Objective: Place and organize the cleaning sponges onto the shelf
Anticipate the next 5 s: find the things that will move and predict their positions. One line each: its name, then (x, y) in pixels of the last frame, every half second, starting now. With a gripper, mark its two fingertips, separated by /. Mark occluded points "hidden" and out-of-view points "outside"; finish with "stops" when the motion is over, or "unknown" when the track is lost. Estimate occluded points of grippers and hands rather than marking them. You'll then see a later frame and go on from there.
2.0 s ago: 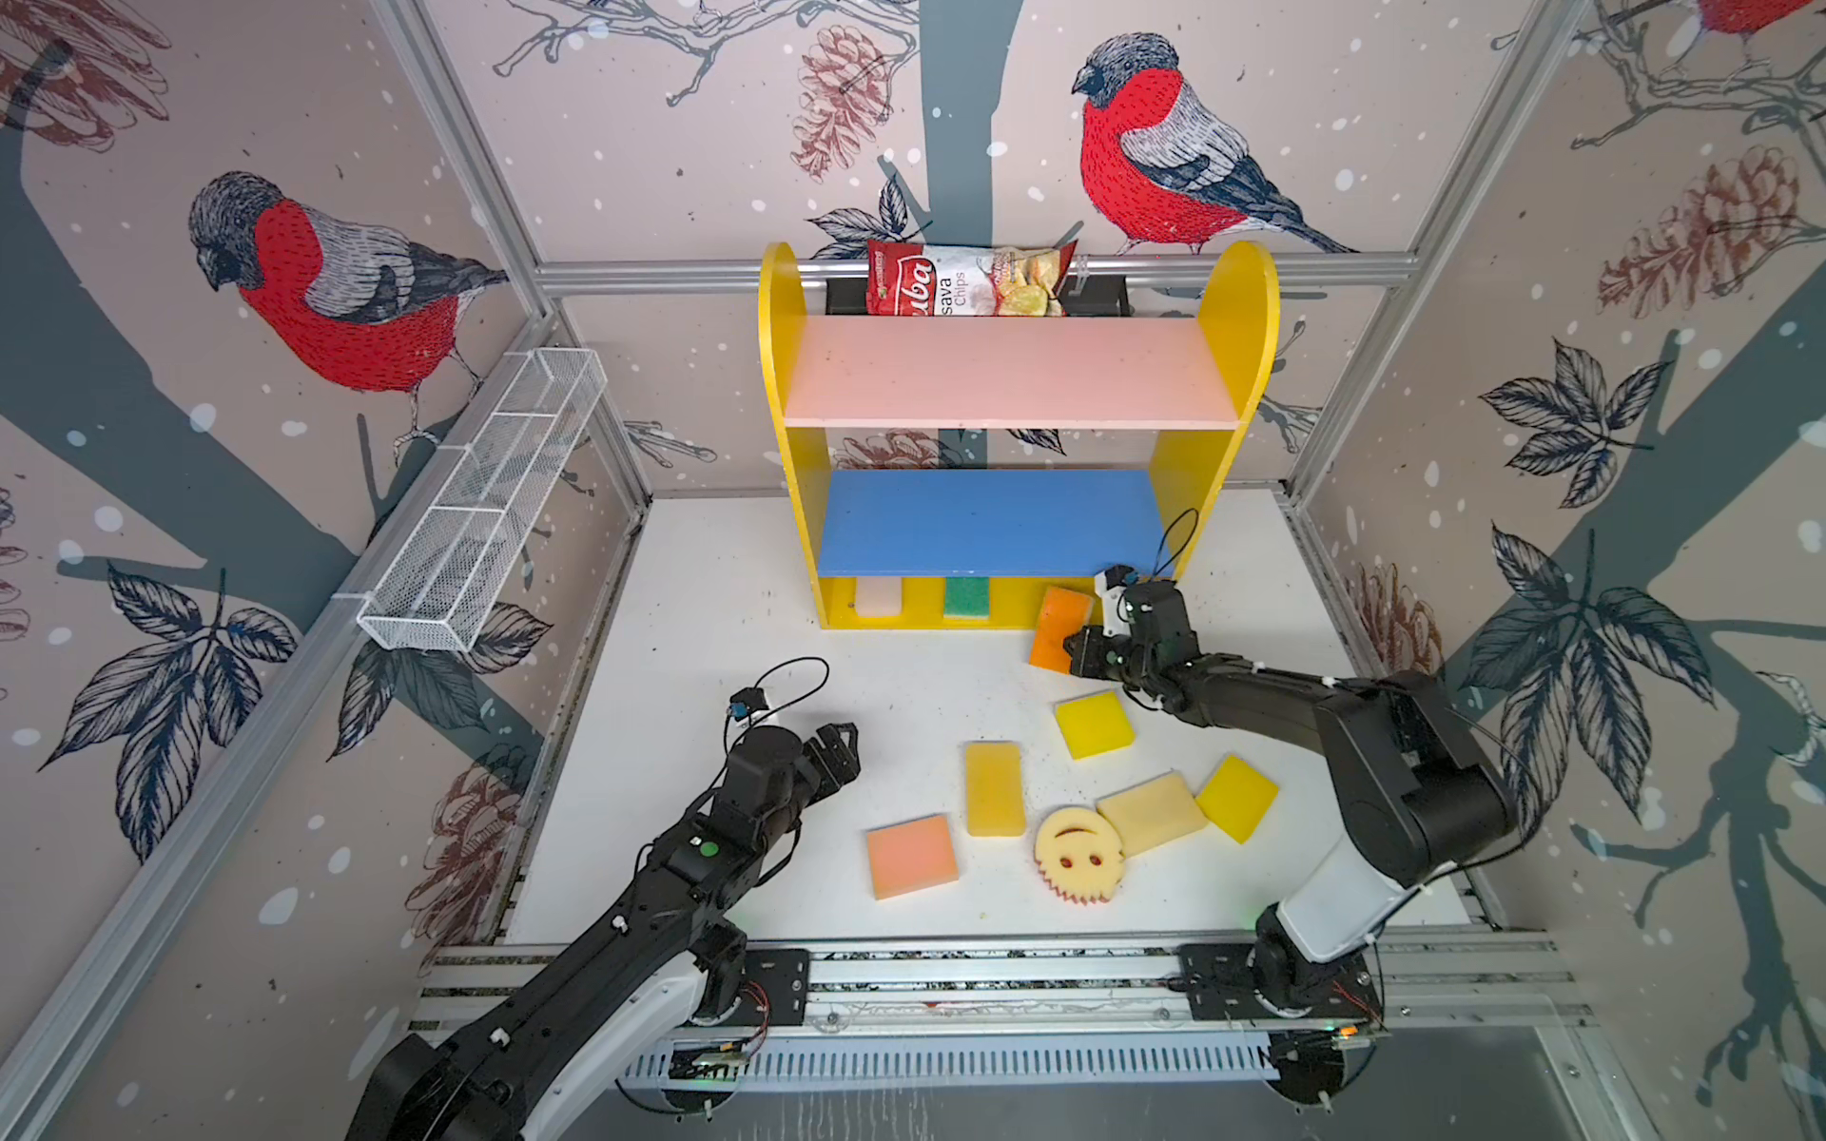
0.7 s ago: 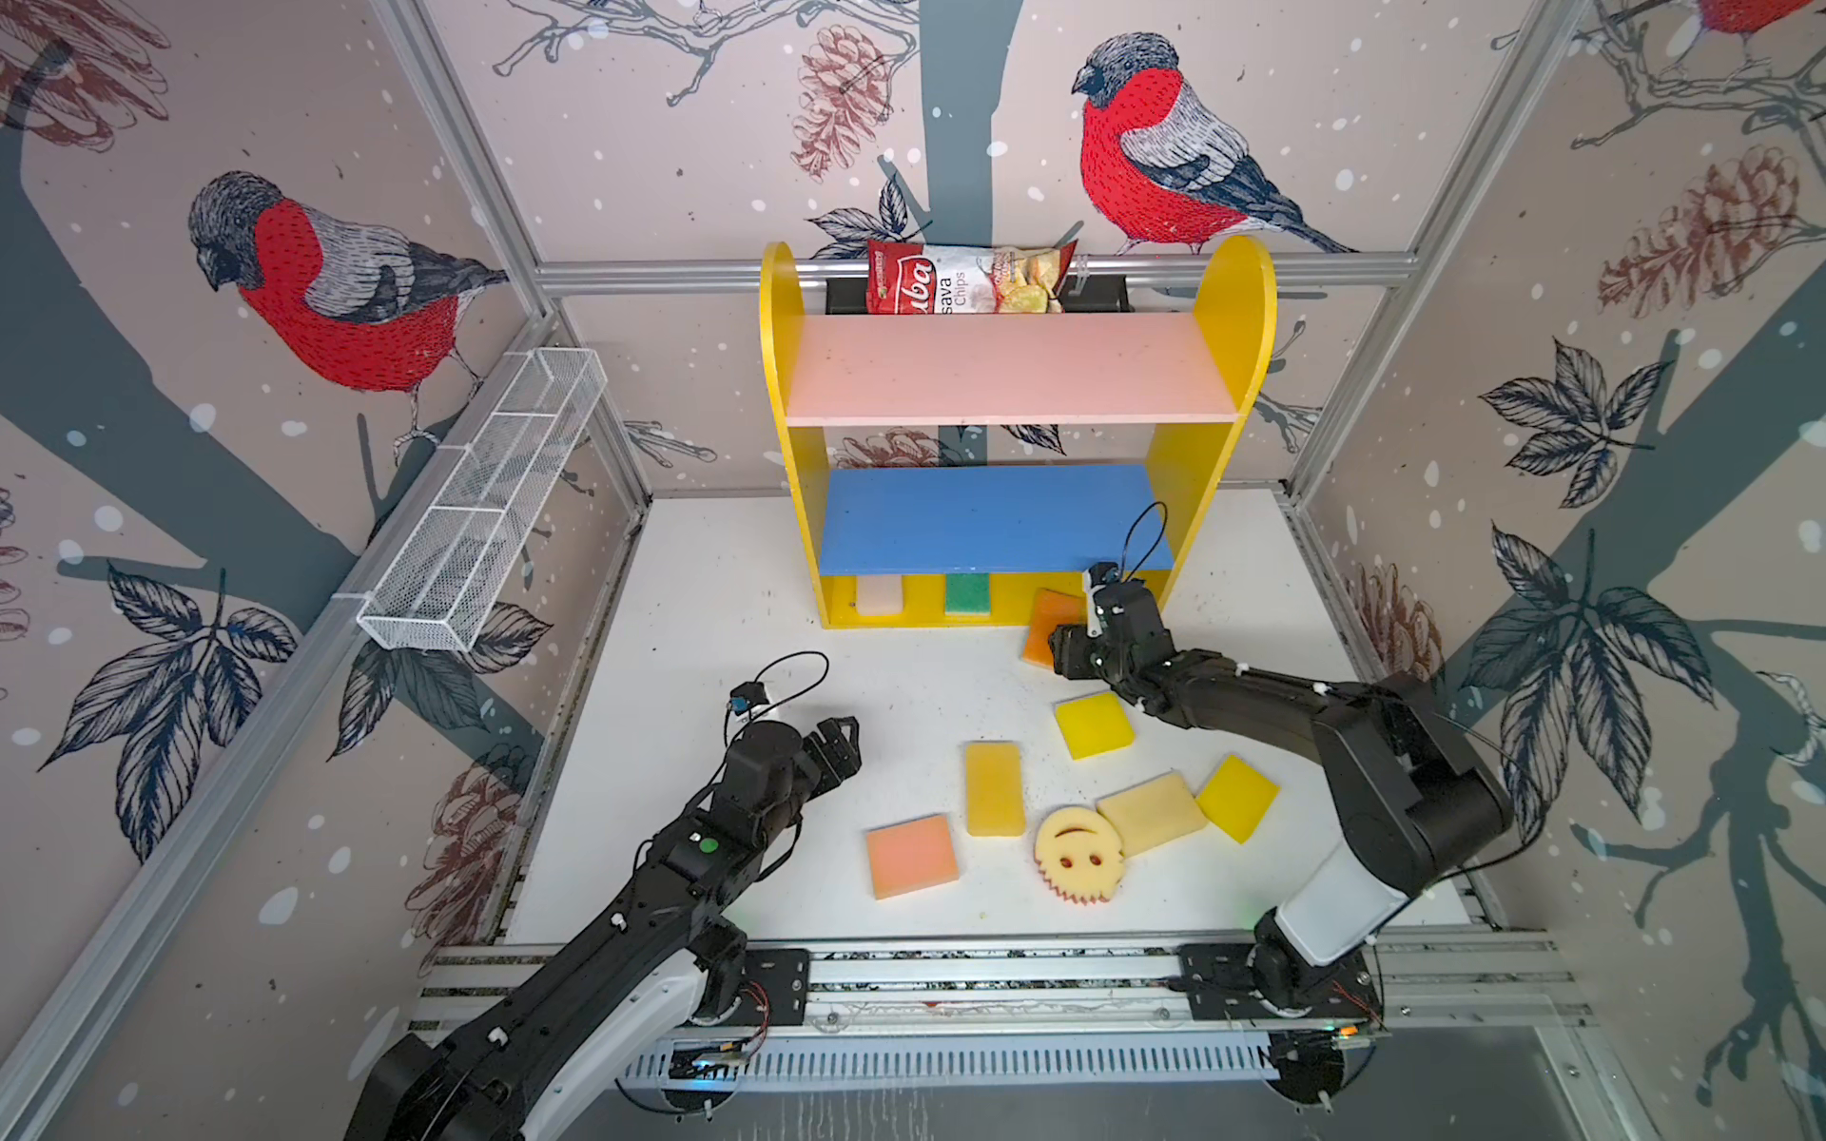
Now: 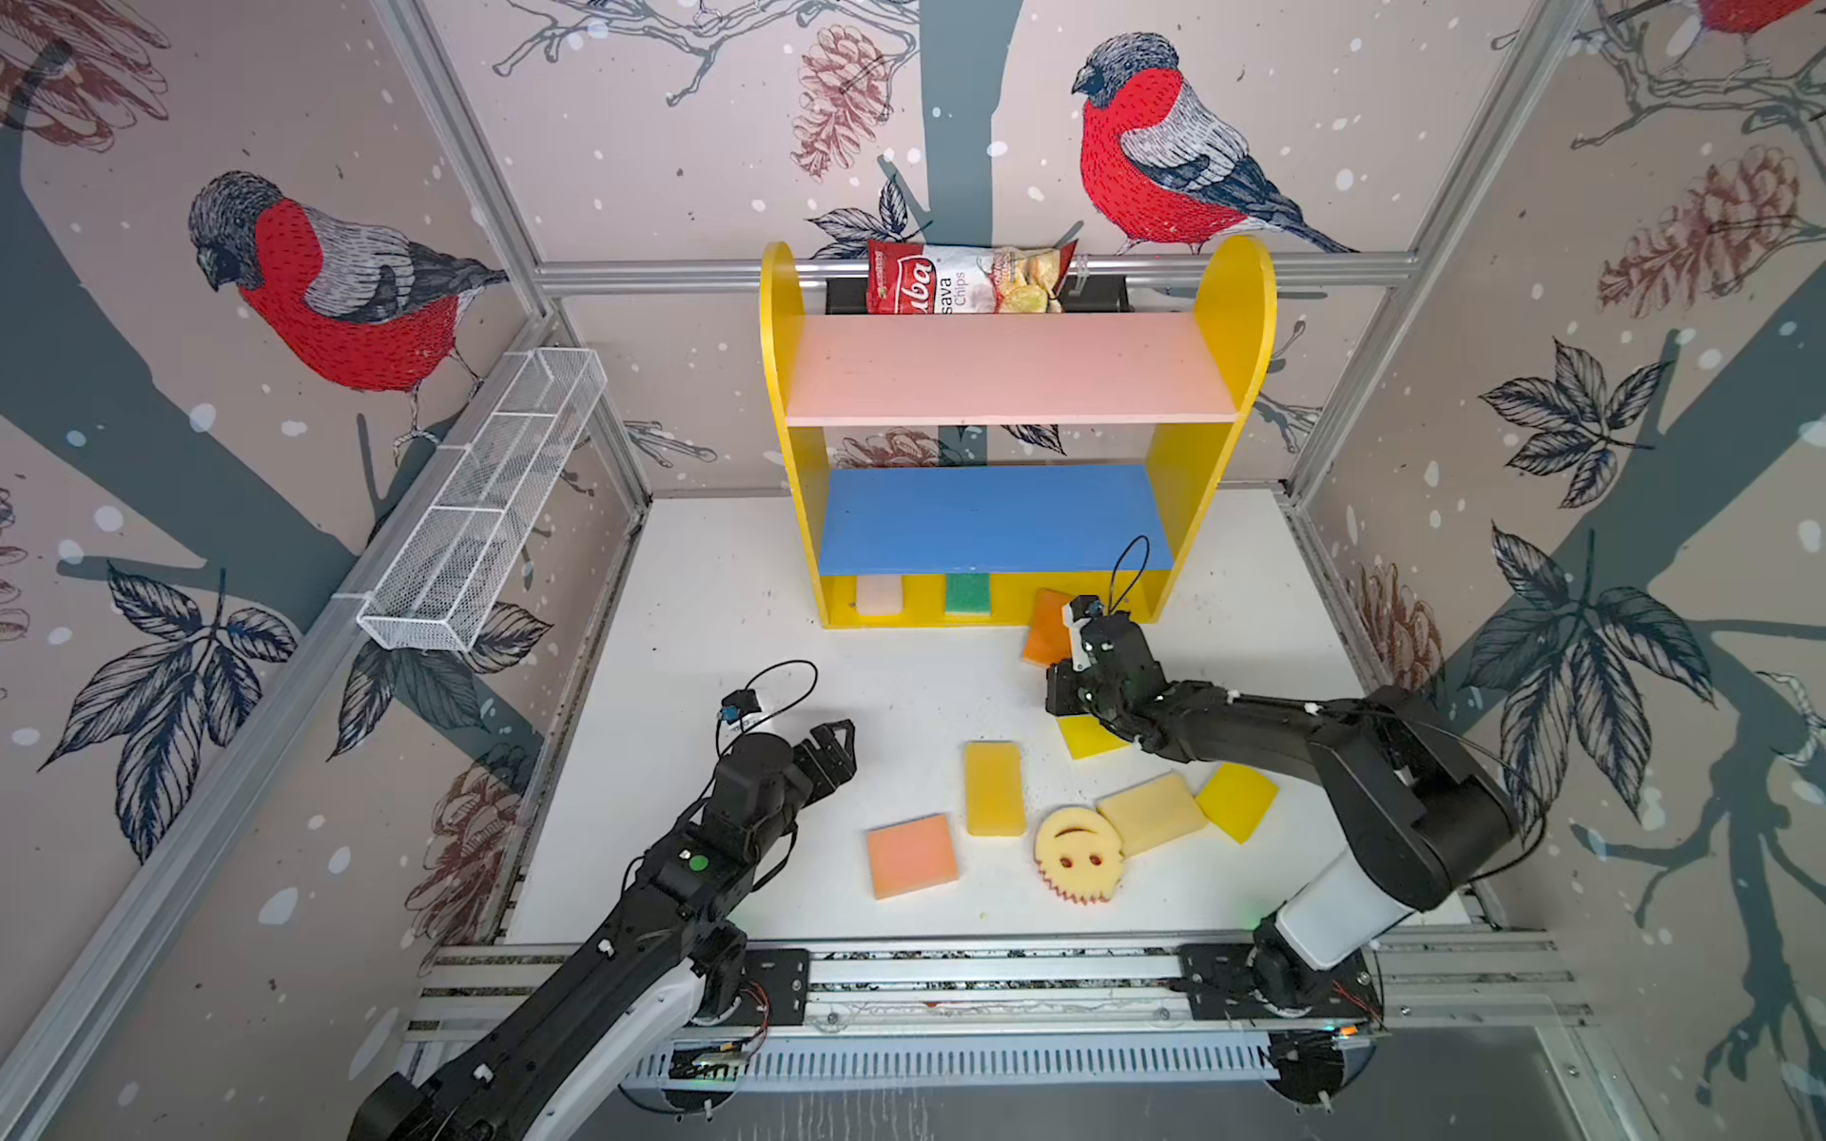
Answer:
orange sponge: (1050, 628) (1053, 628) (1047, 616) (1047, 613) (1046, 611) (1044, 600) (1041, 593) stops
robot's right gripper: (1048, 674)/(1048, 674) (1061, 673)/(1062, 673) (1061, 658)/(1062, 658) (1064, 661)/(1065, 661) (1061, 672)/(1062, 672) (1055, 635)/(1056, 635) (1052, 648)/(1052, 648) (1050, 640)/(1051, 640) (1056, 627)/(1057, 627) (1048, 628)/(1049, 628) (1039, 614)/(1040, 615)

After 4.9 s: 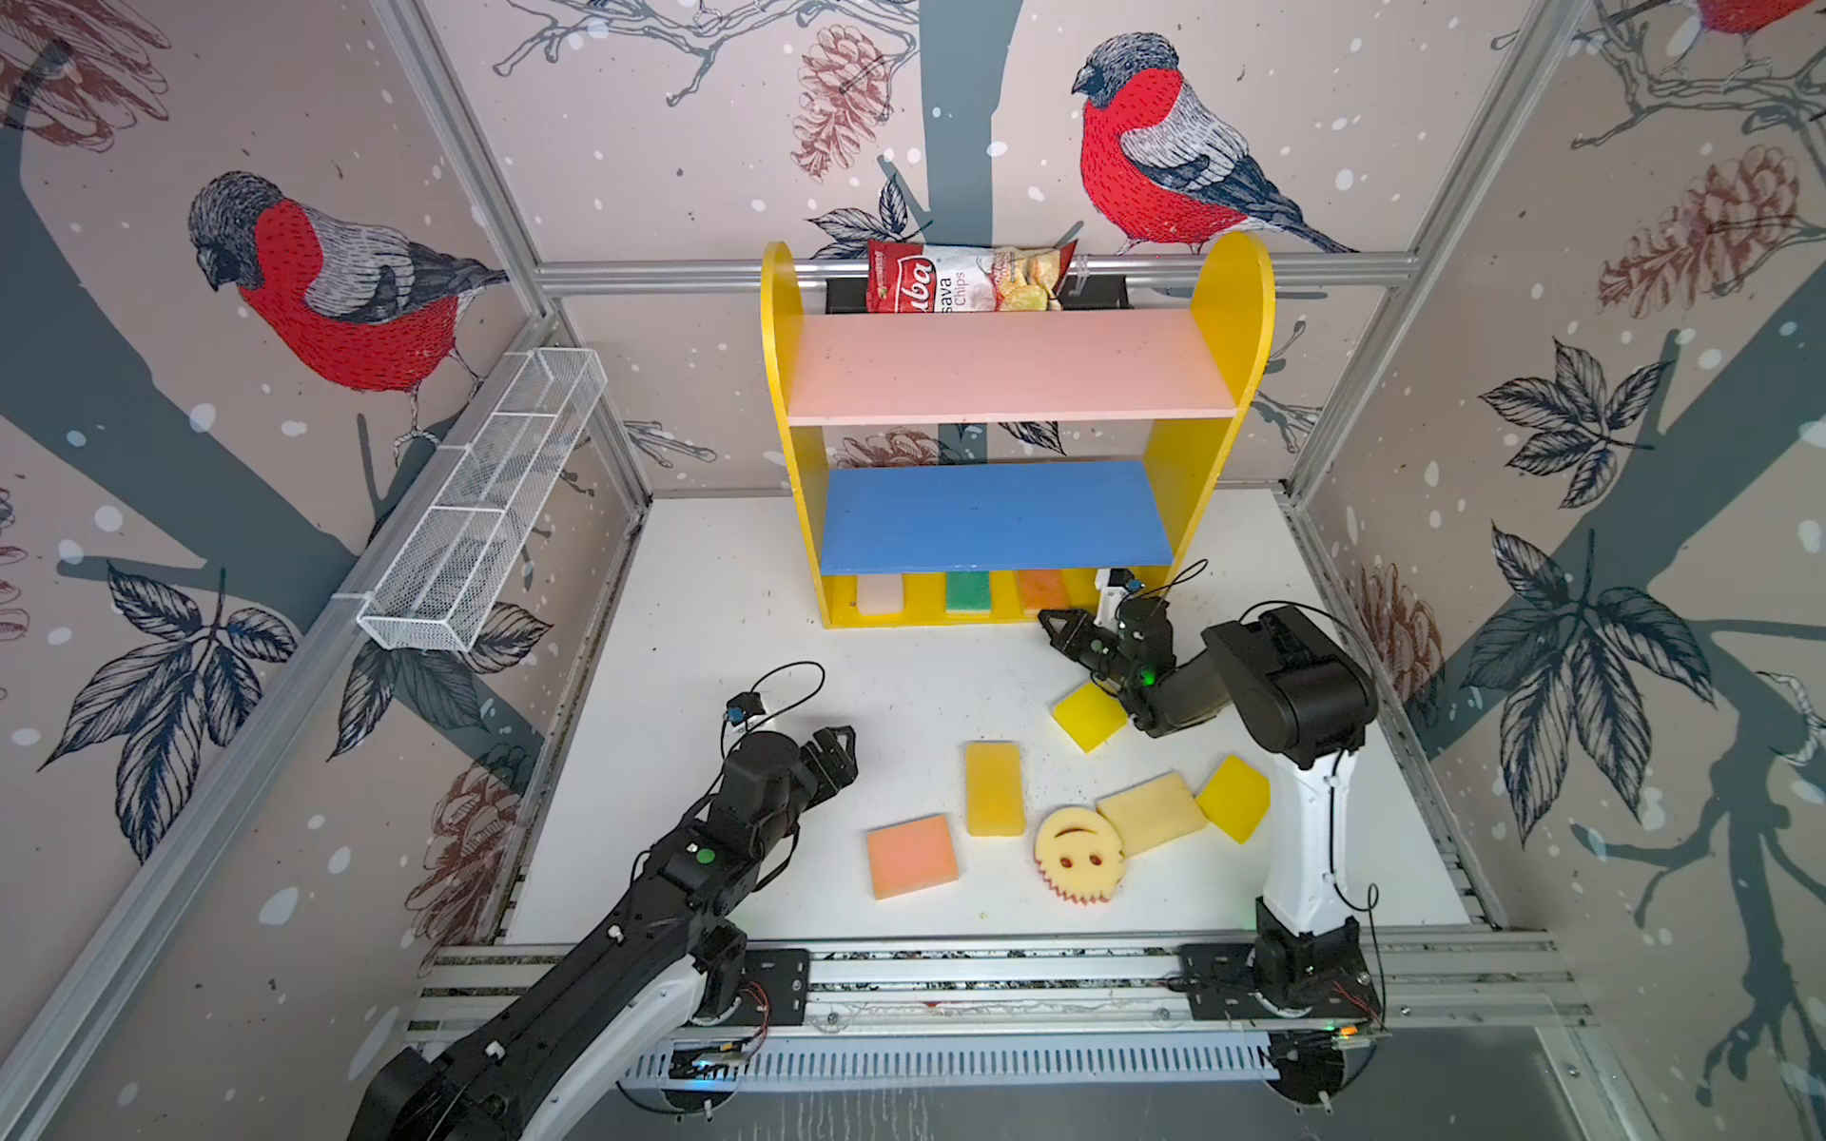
robot's left gripper: (803, 758)/(850, 732) (803, 760)/(851, 734) (803, 760)/(851, 734) (804, 762)/(851, 736) (804, 759)/(851, 734) (804, 762)/(852, 736) (804, 762)/(852, 736) (796, 751)/(844, 726) (787, 750)/(834, 722) (820, 762)/(859, 736) (849, 738)/(889, 717)
robot's right gripper: (1040, 617)/(1040, 617) (1038, 612)/(1038, 612) (1037, 613)/(1038, 614) (1041, 623)/(1042, 623) (1034, 611)/(1035, 611) (1030, 610)/(1030, 610) (1044, 623)/(1045, 623) (1079, 612)/(1080, 613) (1100, 643)/(1103, 644) (1107, 656)/(1109, 657) (1088, 664)/(1092, 666)

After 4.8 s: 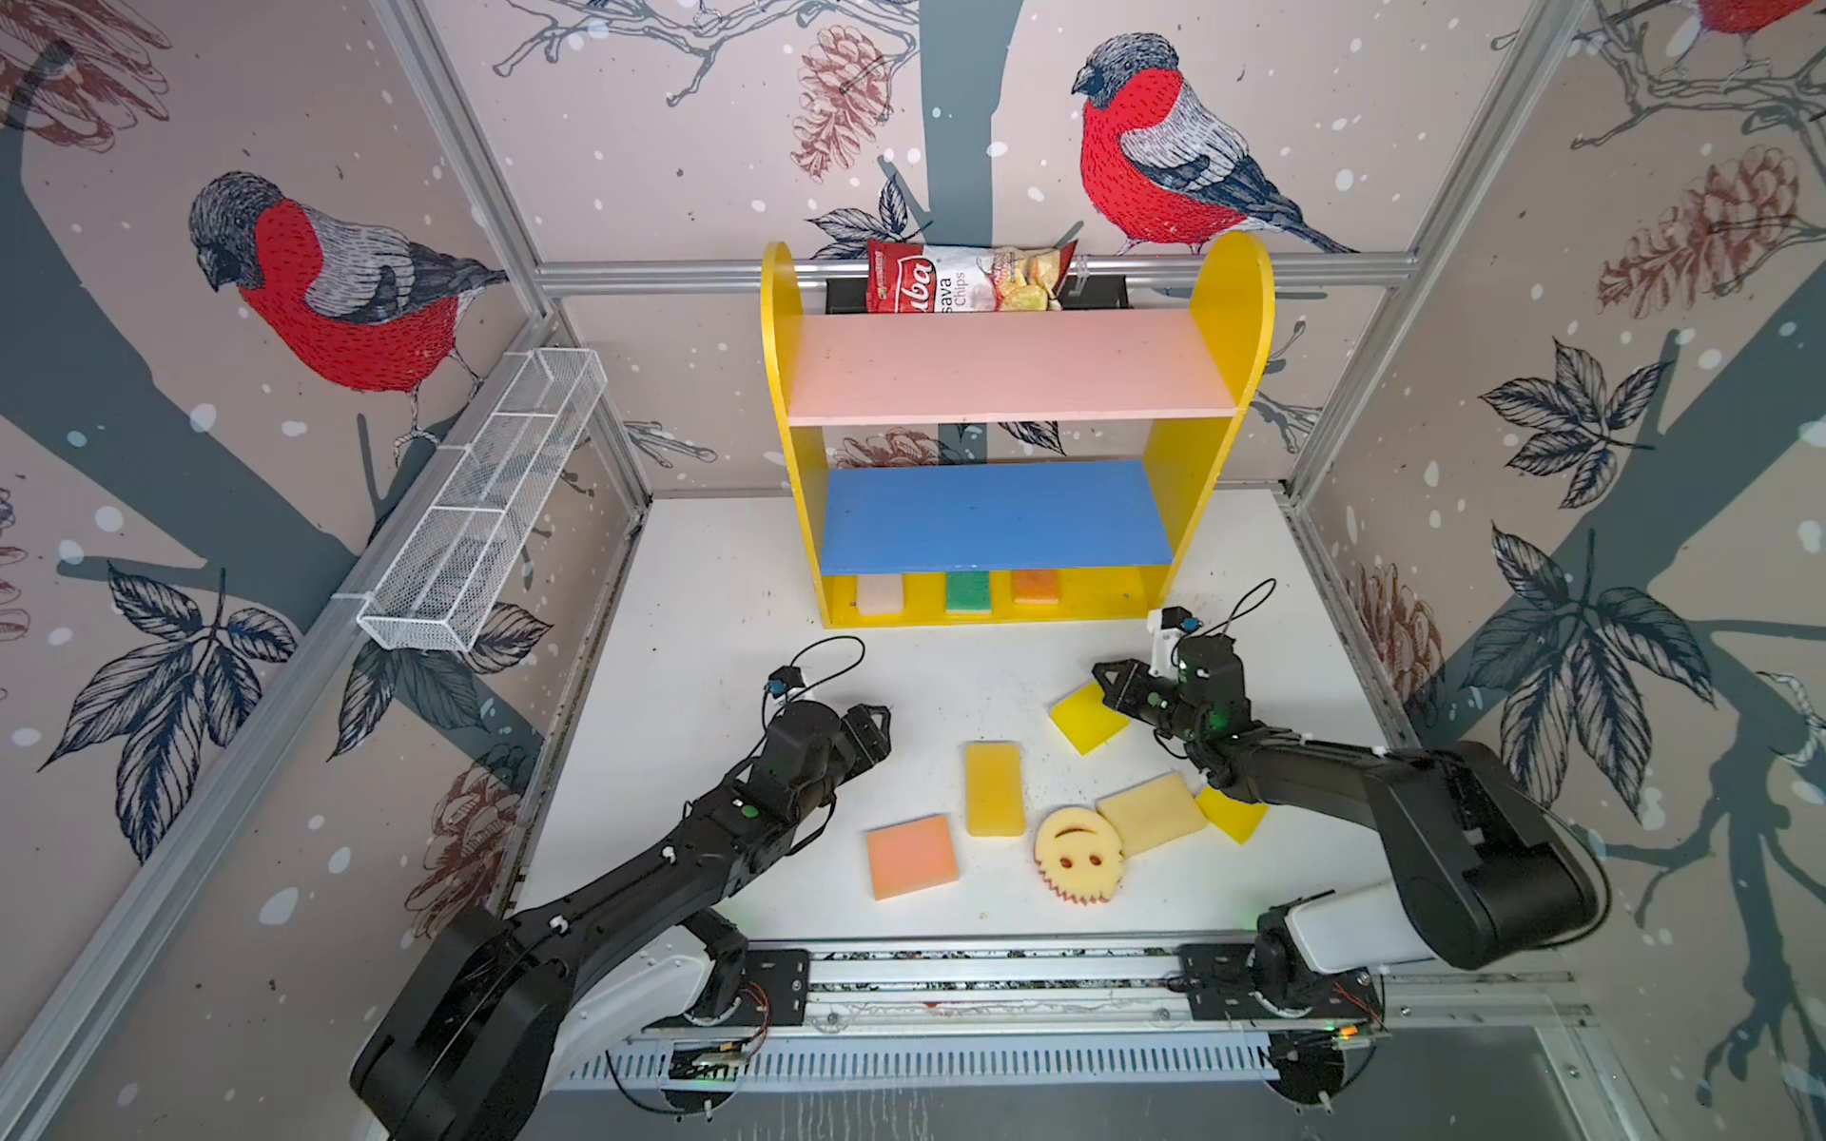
square yellow sponge: (1090, 716) (1088, 716) (1085, 715) (1076, 709) (1054, 696) (1041, 687) (1044, 690) (1087, 722) stops
robot's left gripper: (847, 735)/(886, 713) (841, 749)/(882, 730) (810, 754)/(853, 734) (808, 771)/(853, 751) stops
robot's right gripper: (1095, 668)/(1096, 669) (1081, 639)/(1089, 642) (1023, 645)/(1024, 646) (994, 629)/(994, 630) (979, 614)/(980, 615) (974, 610)/(975, 610) (978, 611)/(979, 612) (1051, 620)/(1052, 621) (1065, 606)/(1072, 613) (1055, 599)/(1064, 609) (1053, 592)/(1063, 603)

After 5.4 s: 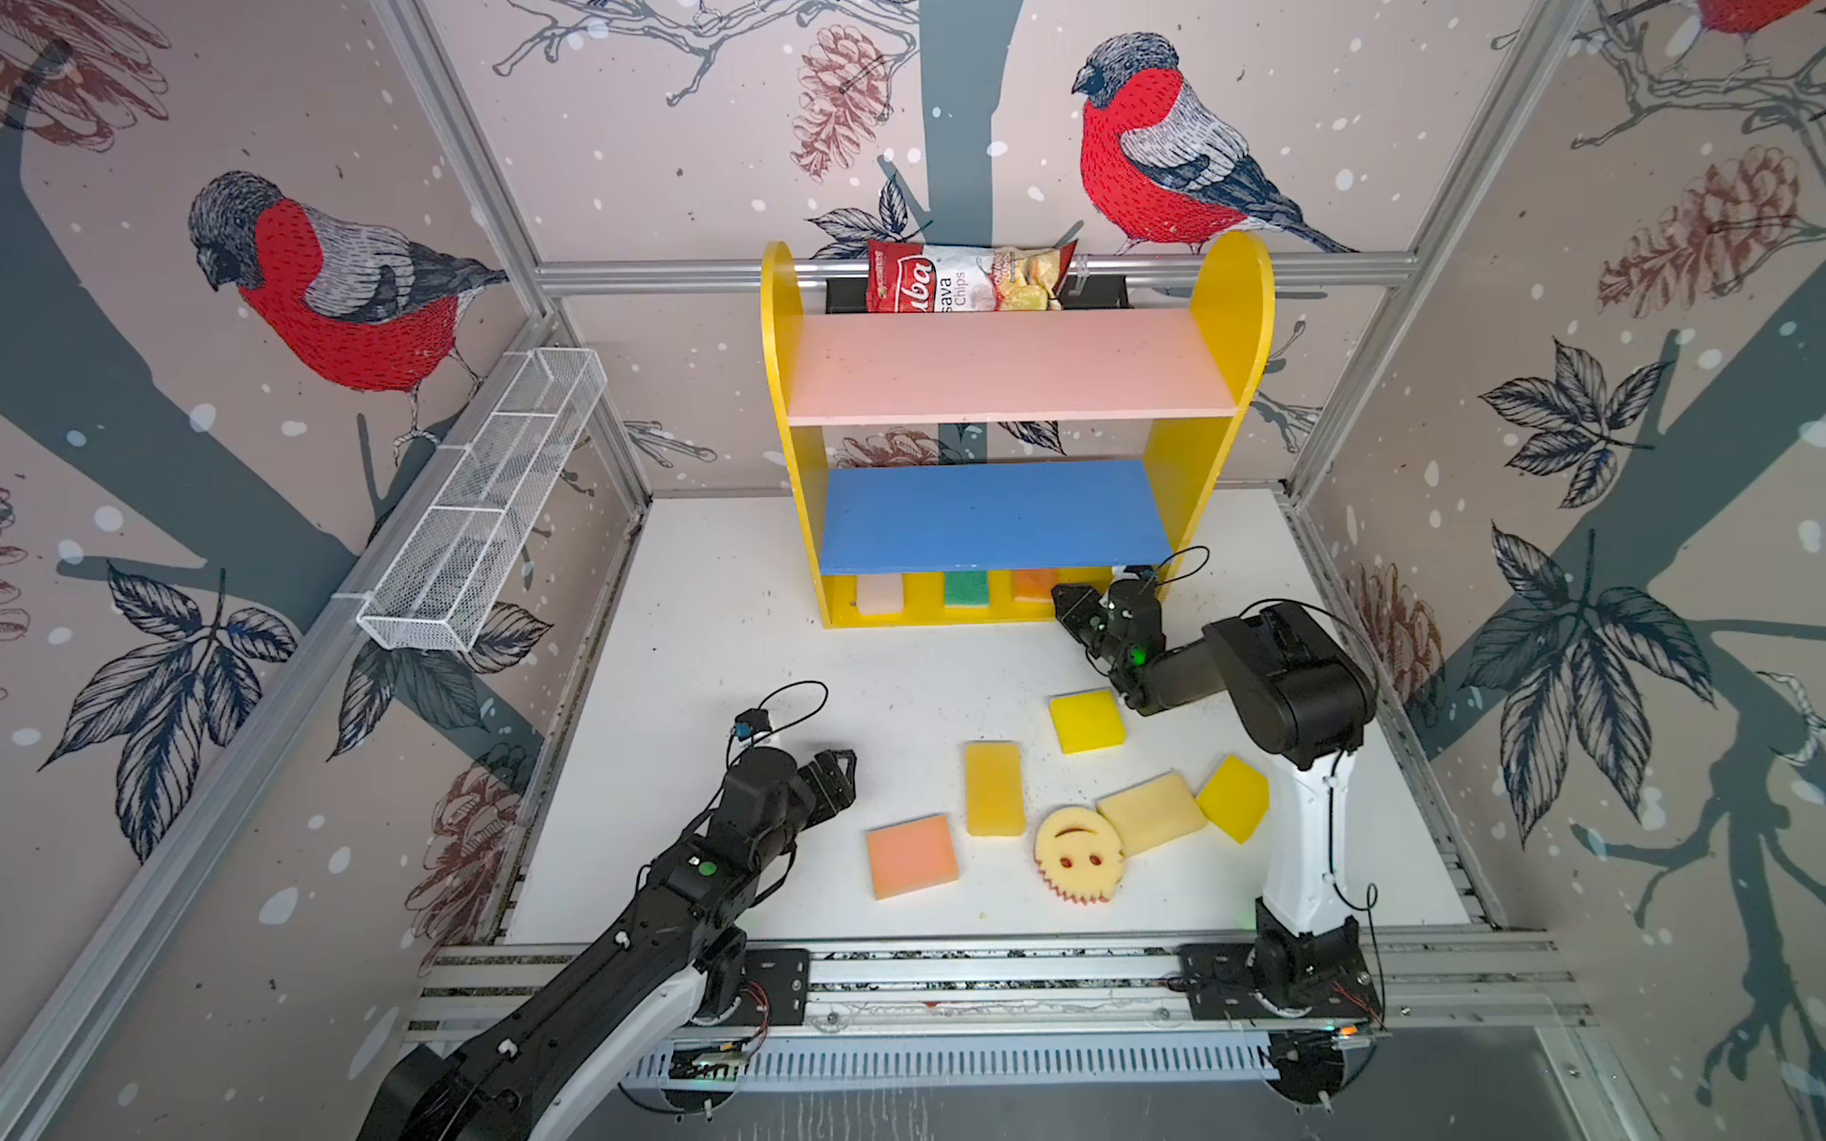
robot's left gripper: (808, 776)/(852, 756) (808, 777)/(852, 756) (808, 779)/(852, 758) (808, 779)/(853, 758) (809, 776)/(853, 756) (809, 777)/(853, 756) (810, 768)/(855, 748) (807, 758)/(854, 741) (850, 735)/(892, 721) (928, 742)/(973, 740) (971, 754)/(994, 754)
robot's right gripper: (1053, 589)/(1058, 595) (1061, 592)/(1064, 595) (1065, 592)/(1072, 599) (1064, 591)/(1073, 600) (1056, 592)/(1065, 602) (1059, 590)/(1068, 600) (1067, 594)/(1081, 611) (1079, 611)/(1106, 622) (1088, 656)/(1118, 662) (1062, 690)/(1094, 692) (1063, 682)/(1096, 685)

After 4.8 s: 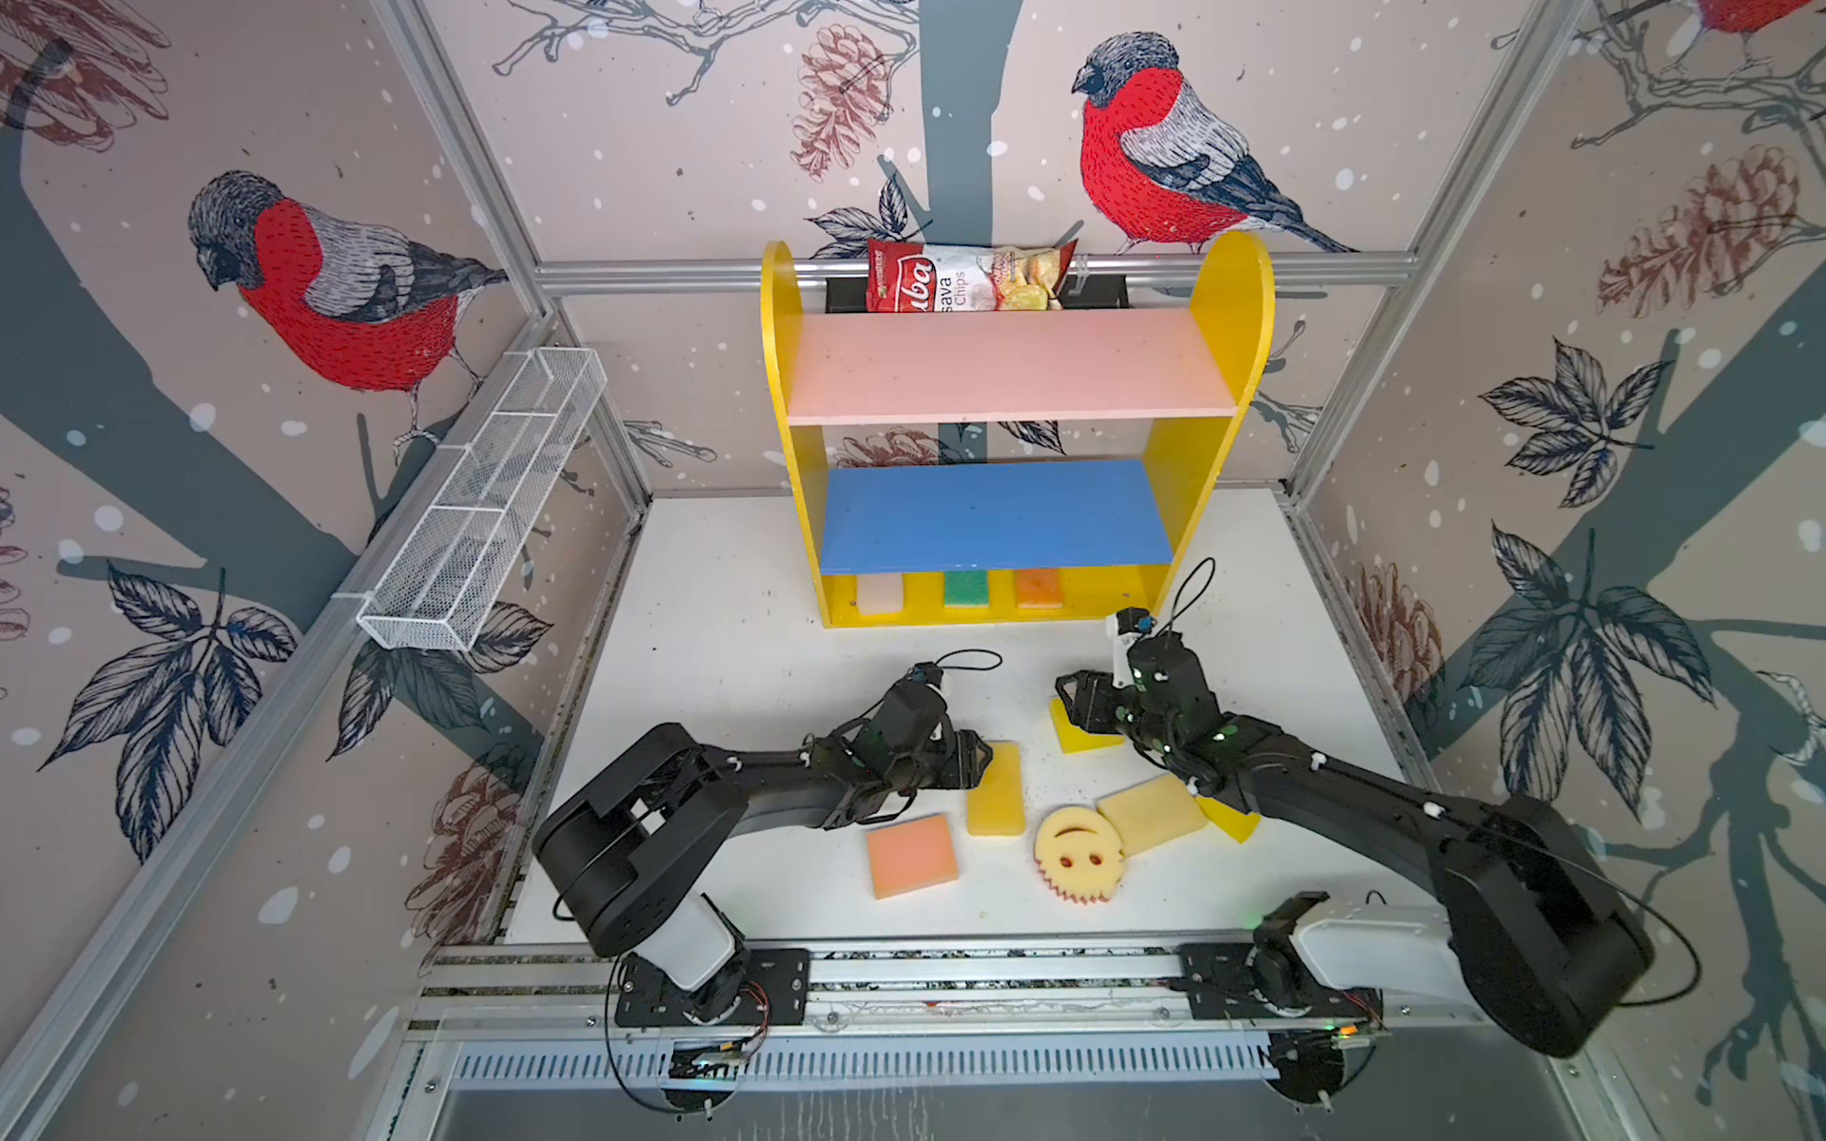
rectangular golden-yellow sponge: (993, 787) (1004, 782) (984, 719) (922, 702) (879, 697) (875, 661) (900, 577) (885, 534) stops
robot's left gripper: (952, 755)/(990, 755) (991, 748)/(992, 748) (965, 683)/(967, 683) (890, 671)/(892, 671) (837, 679)/(840, 679) (789, 702)/(845, 687) (765, 714)/(823, 695) (750, 733)/(806, 711) (755, 734)/(812, 712) stops
robot's right gripper: (1058, 682)/(1091, 685) (1082, 684)/(1114, 688) (1066, 669)/(1098, 672) (957, 685)/(989, 669) (885, 726)/(892, 720) (892, 688)/(893, 687) (918, 601)/(920, 601) (887, 558)/(888, 559) (885, 541)/(890, 543) stops

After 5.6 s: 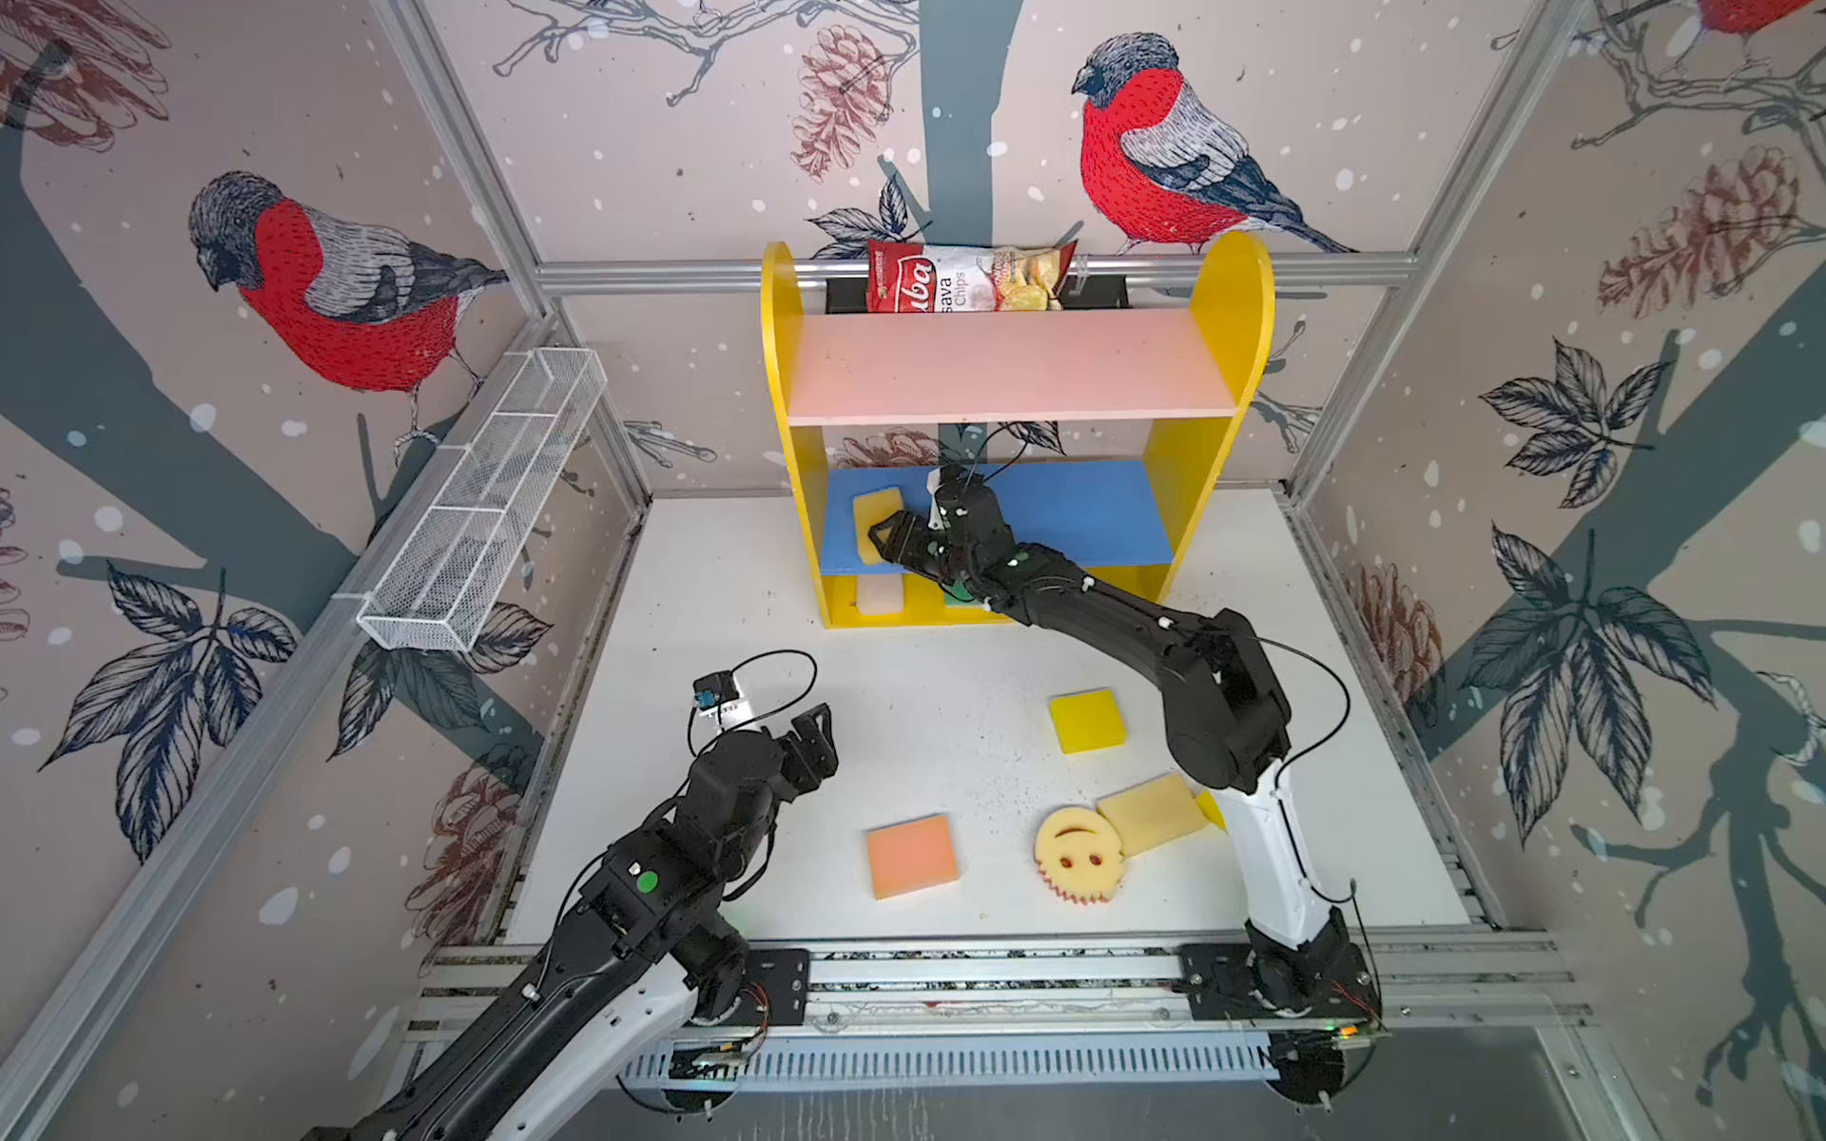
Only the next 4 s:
robot's right gripper: (868, 532)/(898, 545) (861, 535)/(899, 545) (862, 531)/(909, 542) (861, 532)/(919, 544) (903, 534)/(959, 549) (905, 545)/(923, 551) (886, 542)/(904, 549) stops

